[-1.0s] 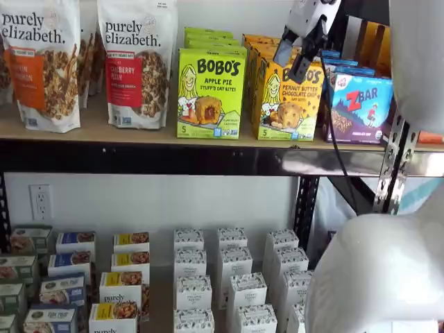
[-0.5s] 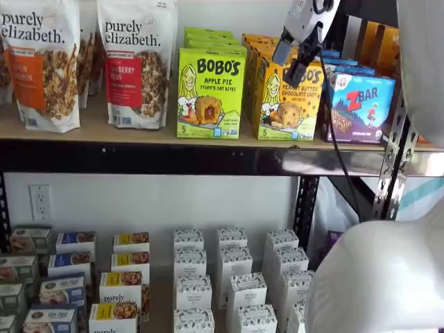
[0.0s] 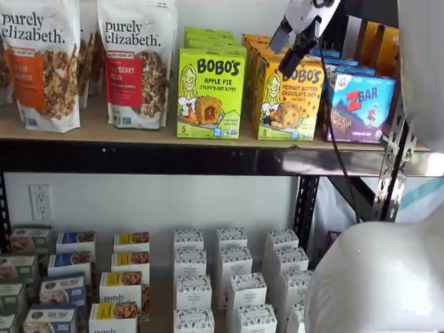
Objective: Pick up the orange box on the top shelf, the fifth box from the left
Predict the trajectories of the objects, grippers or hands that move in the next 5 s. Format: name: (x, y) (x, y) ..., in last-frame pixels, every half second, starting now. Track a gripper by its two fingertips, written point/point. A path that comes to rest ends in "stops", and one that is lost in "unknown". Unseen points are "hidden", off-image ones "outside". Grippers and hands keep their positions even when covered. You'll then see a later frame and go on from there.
robot gripper with black fingers: (275, 51)/(284, 74) (278, 42)/(286, 69) (282, 46)/(290, 72) (287, 52)/(296, 77) (290, 56)/(299, 83) (293, 61)/(302, 88) (294, 65)/(303, 93) (292, 67)/(301, 95) (291, 73)/(298, 94) (291, 78)/(297, 94) (291, 82)/(297, 94)

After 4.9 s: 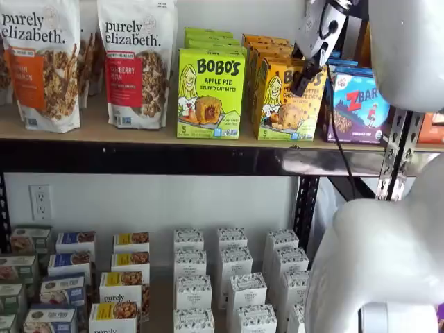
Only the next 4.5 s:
orange Bobo's peanut butter chocolate chip box: (289, 99) (290, 99) (289, 99) (289, 99) (288, 98) (290, 95) (297, 88) (305, 81) (308, 79) (310, 86)
robot gripper with black fingers: (291, 82)/(297, 94) (291, 83)/(298, 94) (290, 83)/(296, 94) (288, 83)/(293, 94) (287, 83)/(291, 93) (289, 79)/(295, 90) (297, 70)/(302, 81) (304, 61)/(310, 71) (308, 57)/(314, 68) (311, 65)/(317, 76)

